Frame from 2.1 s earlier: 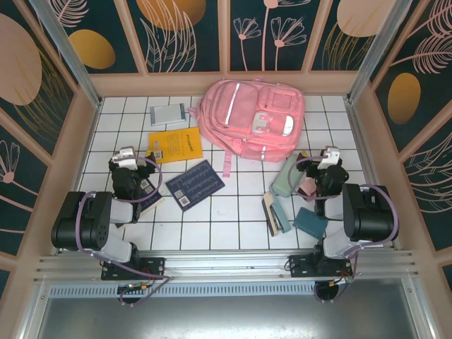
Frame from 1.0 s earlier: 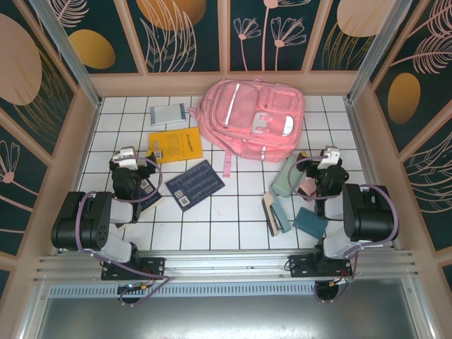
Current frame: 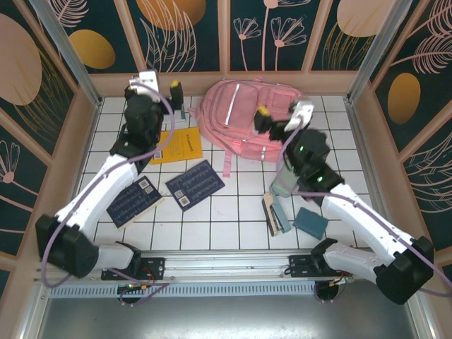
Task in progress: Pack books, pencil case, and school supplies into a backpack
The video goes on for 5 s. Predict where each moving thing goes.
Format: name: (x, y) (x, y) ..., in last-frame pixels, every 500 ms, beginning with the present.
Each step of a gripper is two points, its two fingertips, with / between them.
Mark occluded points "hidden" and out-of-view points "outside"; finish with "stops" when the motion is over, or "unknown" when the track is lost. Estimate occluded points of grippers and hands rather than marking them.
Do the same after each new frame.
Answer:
yellow book: (175, 145) (175, 145) (175, 145) (174, 147) (172, 151) (169, 155) stops
robot's left gripper: (141, 84)/(172, 81) (178, 88)/(200, 82) (199, 96)/(214, 89) (206, 105)/(207, 105) (206, 127)/(206, 127) (214, 139)/(214, 138) (226, 152)/(227, 151) (251, 161)/(259, 158) (223, 128)/(236, 124) (215, 124)/(226, 118) (220, 147)/(230, 141)
robot's right gripper: (269, 102)/(296, 105) (282, 114)/(299, 127) (259, 136)/(273, 148) (255, 143)/(267, 153) (269, 133)/(282, 144) (271, 127)/(285, 137) (268, 117)/(281, 127) (276, 104)/(294, 116) (289, 114)/(305, 129) (286, 124)/(300, 139) (273, 116)/(286, 127)

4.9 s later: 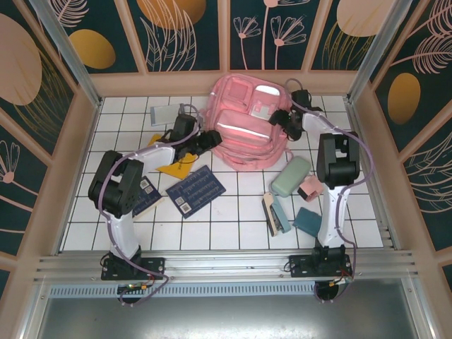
pink backpack: (249, 122) (244, 119) (245, 120) (246, 121) (250, 134) (245, 126) stops
green pencil case: (291, 176) (291, 176) (291, 176) (291, 176) (309, 179) (313, 179) stops
pink pencil sharpener: (311, 188) (311, 188) (311, 188) (311, 188) (321, 196) (327, 199) stops
robot's left gripper: (213, 143)/(222, 137) (223, 146)/(234, 140) (204, 122)/(216, 116) (214, 137)/(225, 133) (250, 163)/(262, 160) (243, 146)/(257, 144) (216, 131)/(230, 128) (219, 134)/(229, 129) (216, 139)/(225, 133) (218, 140)/(225, 134) (222, 136)/(223, 136)
robot's right gripper: (276, 119)/(290, 131) (272, 115)/(286, 126) (274, 116)/(288, 127) (272, 113)/(286, 123) (268, 107)/(282, 115) (269, 99)/(286, 108) (265, 125)/(279, 133) (274, 133)/(283, 141) (284, 138)/(293, 147) (289, 143)/(298, 153) (299, 150)/(306, 160)

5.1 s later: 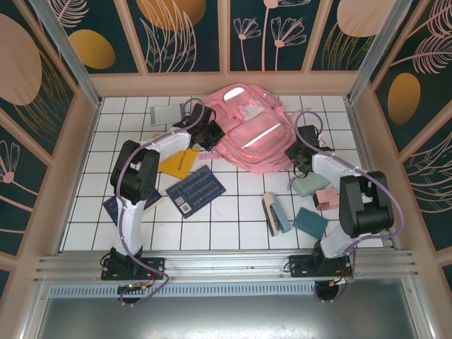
pink backpack: (246, 128) (240, 122) (239, 126) (238, 126) (237, 125) (234, 124) stops
robot's left gripper: (223, 135)/(223, 135) (223, 126)/(223, 125) (218, 131)/(218, 131) (219, 125)/(220, 124) (219, 126)/(219, 126) (217, 125)/(217, 124) (217, 123)/(218, 123) (217, 124)/(217, 123) (215, 125)/(215, 125) stops
robot's right gripper: (297, 149)/(303, 158) (287, 125)/(294, 134) (286, 103)/(298, 112) (227, 148)/(238, 149) (221, 151)/(231, 155) (220, 146)/(232, 150) (226, 147)/(237, 149) (231, 144)/(231, 144) (240, 147)/(241, 147) (230, 146)/(239, 150) (226, 146)/(234, 150)

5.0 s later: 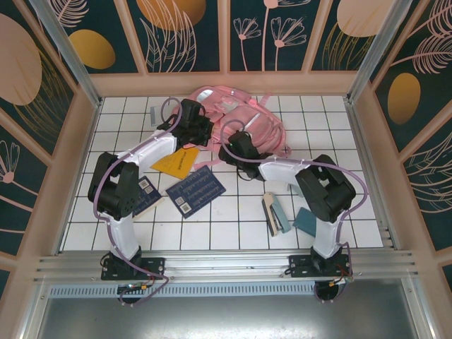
pink backpack: (232, 123) (232, 124) (232, 124) (233, 124) (233, 124) (231, 122) (230, 121) (231, 121) (231, 122) (235, 124) (241, 128)
robot's left gripper: (214, 127)/(214, 126) (214, 125)/(214, 124) (214, 118)/(215, 117) (216, 118)/(216, 118) (217, 118)/(217, 118) (216, 118)/(216, 117) (215, 119)/(215, 118) (214, 124)/(214, 123) (214, 125)/(214, 124) (213, 125)/(213, 125) (227, 117)/(231, 113)
robot's right gripper: (226, 146)/(234, 150) (232, 148)/(243, 151) (231, 140)/(241, 144) (224, 138)/(234, 142) (225, 139)/(234, 143) (222, 135)/(231, 139) (225, 135)/(229, 137) (232, 143)/(232, 143) (244, 149)/(244, 149) (267, 153)/(268, 153) (260, 164)/(260, 164)

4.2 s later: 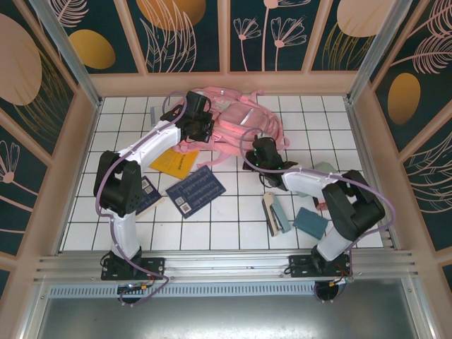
pink backpack: (232, 122) (238, 126) (244, 129) (250, 133) (249, 135) (249, 135) (246, 136) (245, 134) (256, 136) (274, 143) (274, 145)
green pencil case: (313, 179) (313, 179) (314, 179) (314, 179) (314, 179) (314, 179) (315, 180) (315, 180) (316, 181) (316, 186) (316, 190)
pink pencil sharpener: (327, 199) (327, 199) (327, 199) (327, 199) (327, 199) (327, 199) (327, 199) (327, 199) (327, 200) (330, 204) (333, 207)
robot's left gripper: (213, 125)/(213, 124) (217, 123)/(217, 123) (225, 119)/(234, 111) (200, 146)/(210, 137) (222, 157)/(228, 149) (226, 158)/(226, 157) (215, 155)/(215, 155) (207, 147)/(207, 146) (214, 126)/(214, 125) (216, 123)/(222, 119) (221, 155)/(227, 150)
robot's right gripper: (252, 151)/(252, 151) (269, 154)/(269, 154) (248, 170)/(249, 170) (236, 167)/(236, 167) (230, 170)/(230, 170) (230, 170)/(230, 170) (234, 172)/(234, 173) (256, 170)/(257, 170) (254, 167)/(254, 167) (242, 171)/(242, 171) (241, 170)/(241, 170)

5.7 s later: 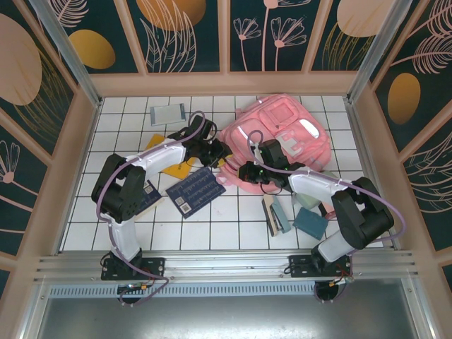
pink backpack: (274, 145) (274, 144) (273, 143) (267, 139) (260, 136) (255, 132) (252, 130) stops
robot's left gripper: (228, 159)/(233, 154) (231, 161)/(235, 157) (232, 150)/(232, 150) (227, 139)/(227, 139) (222, 127)/(222, 127) (221, 125)/(221, 125) (230, 132)/(230, 131) (236, 124)/(236, 124) (242, 126)/(242, 126) (225, 128)/(233, 124) (220, 128)/(235, 139)
robot's right gripper: (240, 169)/(241, 169) (240, 169)/(240, 169) (241, 167)/(241, 167) (248, 167)/(248, 167) (266, 173)/(266, 173) (293, 162)/(293, 162) (295, 133)/(309, 143) (277, 128)/(283, 144) (270, 131)/(268, 141) (279, 121)/(279, 121) (272, 122)/(272, 122)

